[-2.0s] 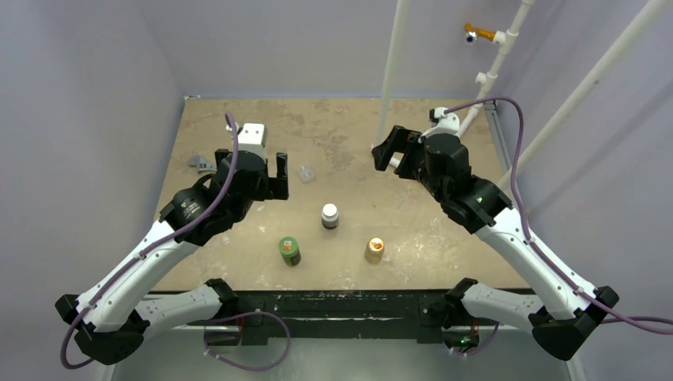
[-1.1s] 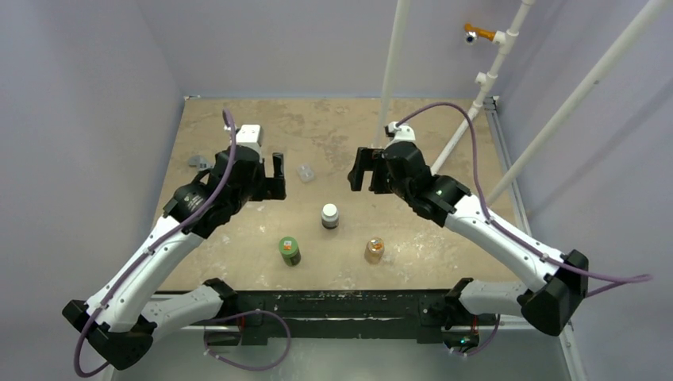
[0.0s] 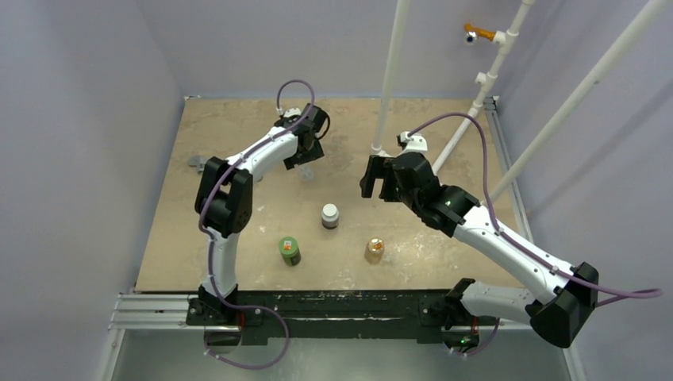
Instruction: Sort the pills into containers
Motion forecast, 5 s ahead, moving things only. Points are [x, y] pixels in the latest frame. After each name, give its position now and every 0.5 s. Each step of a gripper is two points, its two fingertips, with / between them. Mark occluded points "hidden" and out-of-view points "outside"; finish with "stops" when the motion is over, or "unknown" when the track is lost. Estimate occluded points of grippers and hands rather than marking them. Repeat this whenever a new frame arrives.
small clear pill box: [306, 173] [306, 173] [309, 187] [311, 190] [314, 190] [314, 190] [314, 190] [315, 191] [316, 188] [315, 162] [314, 169]
robot's left gripper: [296, 165]/[313, 158] [301, 173]/[310, 168] [303, 193]/[312, 190] [309, 186]/[319, 185] [297, 179]/[316, 176] [253, 164]/[272, 155] [253, 177]/[271, 168] [256, 182]/[273, 174] [269, 186]/[281, 180] [299, 180]/[309, 176] [311, 176]/[319, 173]
robot's right gripper: [361, 181]/[390, 183] [361, 182]/[390, 183] [349, 187]/[377, 187] [340, 189]/[368, 189] [334, 184]/[362, 184] [312, 175]/[335, 172] [305, 191]/[326, 186] [306, 184]/[320, 180] [309, 184]/[318, 182] [308, 149]/[317, 150] [308, 162]/[316, 164]

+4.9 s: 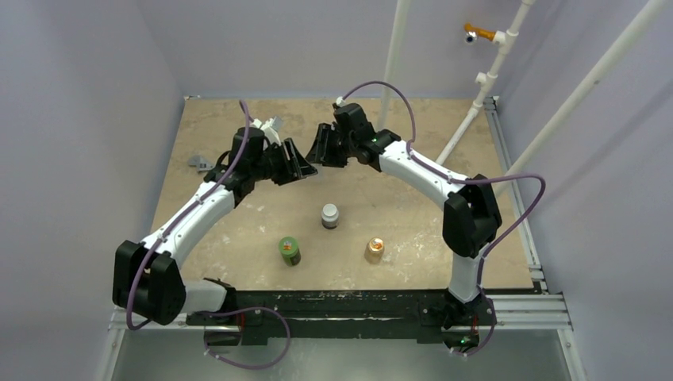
small clear pill box: [313, 168] [315, 169] [317, 172] [314, 172] [314, 174] [315, 176] [319, 176] [322, 174] [327, 175] [341, 185] [353, 200]
robot's right gripper: [307, 160]/[316, 162] [308, 160]/[316, 162] [313, 161]/[321, 164] [316, 158]/[328, 162] [310, 156]/[328, 160] [309, 164]/[325, 167] [324, 165]/[331, 167] [329, 167]/[329, 167] [334, 166]/[334, 166] [358, 167]/[358, 167] [363, 191]/[363, 191]

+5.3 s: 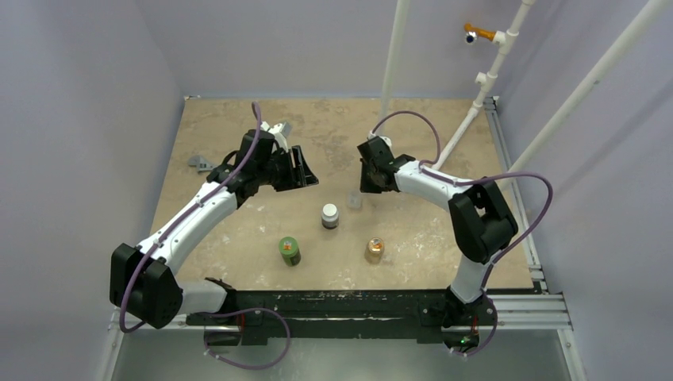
white pill bottle: [330, 217] [330, 217] [330, 217] [330, 217] [330, 217] [330, 217] [330, 217] [334, 207] [335, 200] [329, 201] [329, 198]
white bottle cap: [330, 211] [330, 211] [330, 211] [330, 211] [330, 211] [330, 211] hidden hidden [342, 194] [338, 195] [336, 192]
robot's left gripper: [306, 183]/[318, 181] [305, 184]/[318, 182] [305, 185]/[318, 183] [286, 186]/[309, 182] [270, 184]/[296, 177] [270, 184]/[296, 177] [272, 183]/[297, 176] [302, 173]/[323, 184] [326, 176]/[339, 203] [335, 192]/[343, 219] [334, 195]/[342, 216]
robot's right gripper: [364, 189]/[364, 189] [365, 184]/[366, 184] [365, 185]/[369, 185] [338, 188]/[359, 186] [318, 204]/[338, 198] [321, 211]/[336, 206] [325, 211]/[333, 209] [336, 182]/[345, 180] [339, 195]/[346, 191] [336, 190]/[341, 186] [334, 189]/[340, 186]

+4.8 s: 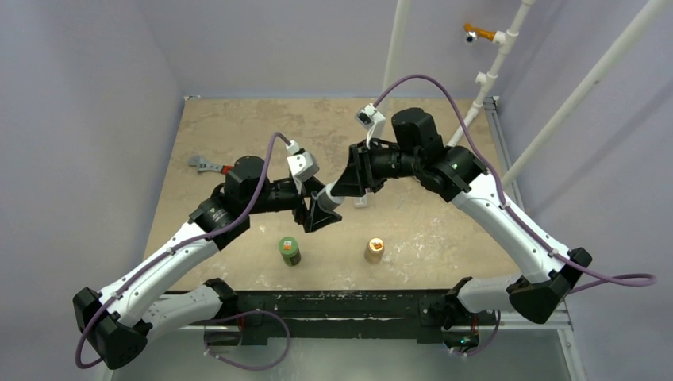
white pill bottle: [328, 199] [330, 197] [329, 181] [331, 179] [331, 177] [331, 175] [326, 172] [320, 170] [323, 180] [329, 168] [329, 167]
white bottle cap: [335, 193] [336, 191] [334, 174] [335, 171] [335, 169] [335, 167] [331, 163] [325, 158] [330, 168] [334, 158] [333, 157]
robot's left gripper: [334, 195]/[342, 217] [337, 198]/[342, 210] [328, 183]/[339, 195] [327, 180]/[339, 191] [328, 177]/[340, 188] [329, 176]/[341, 186] [331, 174]/[343, 184] [327, 171]/[336, 182] [333, 184]/[337, 198] [324, 169]/[337, 180] [327, 163]/[340, 173]
robot's right gripper: [333, 190]/[339, 187] [335, 188]/[340, 185] [333, 169]/[351, 169] [325, 162]/[341, 163] [328, 159]/[342, 161] [329, 159]/[338, 160] [328, 156]/[337, 157] [321, 152]/[325, 149] [326, 173]/[324, 156] [329, 145]/[347, 143] [325, 148]/[342, 151]

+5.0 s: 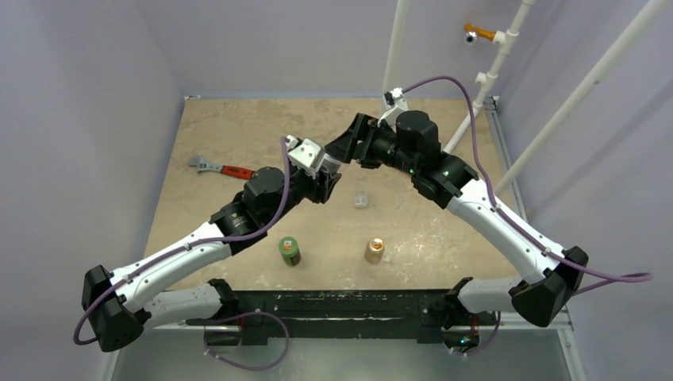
white pill bottle: [329, 167] [327, 166] [315, 167] [315, 173] [315, 167] [319, 164] [319, 164] [318, 164] [315, 167] [315, 178] [315, 183]
white bottle cap: [333, 157] [331, 155] [320, 155] [320, 161] [320, 155] [325, 153] hidden hidden [319, 155] [321, 166] [321, 170]
robot's left gripper: [327, 163]/[341, 173] [329, 165]/[342, 174] [325, 173]/[332, 186] [330, 180]/[334, 195] [325, 173]/[332, 187] [320, 161]/[333, 173] [318, 158]/[332, 169] [320, 159]/[333, 170] [322, 166]/[332, 179] [328, 185]/[332, 202] [332, 198]/[332, 216]
robot's right gripper: [325, 148]/[342, 151] [326, 151]/[334, 152] [315, 160]/[317, 154] [317, 169]/[317, 161] [316, 161]/[326, 143] [317, 142]/[337, 140] [314, 144]/[330, 144] [317, 144]/[325, 144] [314, 150]/[319, 146] [317, 171]/[315, 161] [321, 186]/[315, 175]

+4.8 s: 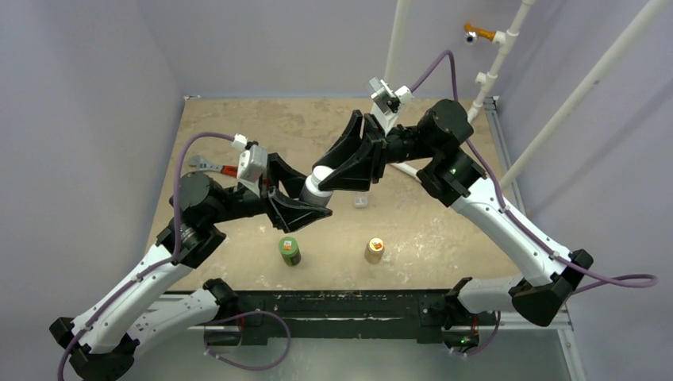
white pill bottle: [317, 187] [313, 175] [311, 165] [314, 161] [316, 161] [315, 168] [317, 178] [319, 186] [322, 190] [323, 177] [321, 174]
white bottle cap: [323, 175] [319, 162] [316, 153] hidden hidden [321, 157] [322, 164] [323, 171] [332, 130] hidden hidden
robot's left gripper: [331, 194]/[332, 213] [328, 191]/[331, 209] [317, 164]/[329, 176] [315, 156]/[329, 167] [318, 157]/[332, 168] [322, 169]/[333, 182] [328, 182]/[334, 199] [333, 196]/[332, 213] [332, 194]/[335, 210] [324, 179]/[334, 190] [323, 180]/[333, 191]
robot's right gripper: [320, 182]/[315, 171] [318, 184]/[310, 154] [311, 148]/[328, 138] [310, 140]/[331, 139] [312, 142]/[322, 142] [314, 152]/[321, 148] [316, 167]/[315, 159] [320, 178]/[316, 168] [325, 135]/[329, 128] [373, 155]/[383, 156] [391, 184]/[399, 187]

